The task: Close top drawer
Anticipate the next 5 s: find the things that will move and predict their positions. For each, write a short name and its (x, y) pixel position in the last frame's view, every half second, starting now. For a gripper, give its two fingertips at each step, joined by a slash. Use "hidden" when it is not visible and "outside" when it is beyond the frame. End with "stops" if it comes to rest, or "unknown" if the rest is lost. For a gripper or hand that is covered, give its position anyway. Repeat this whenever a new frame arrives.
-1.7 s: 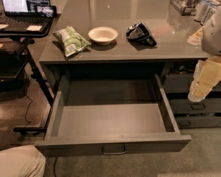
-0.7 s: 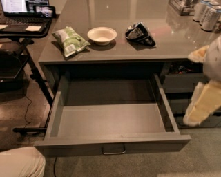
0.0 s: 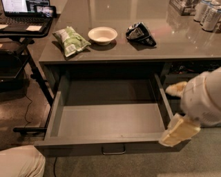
robot gripper with yellow fingers: (166, 91)/(163, 143) (156, 121)/(153, 142) (148, 140)/(147, 147) (144, 149)/(144, 153) (143, 150)/(142, 154) (142, 149)/(141, 153) (141, 145)/(140, 149) (140, 133)/(139, 145) (140, 112)/(139, 150) (141, 105)/(141, 153) (140, 111)/(140, 152)

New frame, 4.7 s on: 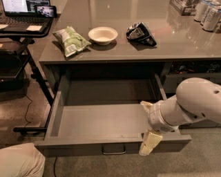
grey drawer with metal handle: (112, 114) (112, 114) (112, 114) (112, 114) (112, 114) (112, 111) (112, 108) (111, 101) (111, 93) (110, 85) (110, 83)
robot gripper with yellow fingers: (141, 103)/(142, 154) (140, 116)/(140, 151) (139, 129)/(138, 149) (137, 141)/(136, 148) (136, 149)/(136, 153) (136, 147)/(136, 151) (135, 142)/(135, 146) (135, 129)/(137, 151) (135, 116)/(139, 150) (135, 105)/(140, 145) (135, 105)/(139, 139)

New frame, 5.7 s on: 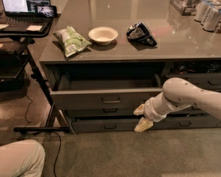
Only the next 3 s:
grey drawer with metal handle: (109, 83) (109, 83) (109, 83) (109, 83) (109, 82) (109, 80) (109, 79)
robot gripper with yellow fingers: (134, 113)/(135, 130) (136, 115)/(136, 120) (137, 109)/(137, 112) (137, 103)/(137, 106) (136, 100)/(136, 103) (135, 97)/(135, 104) (136, 94)/(136, 113)

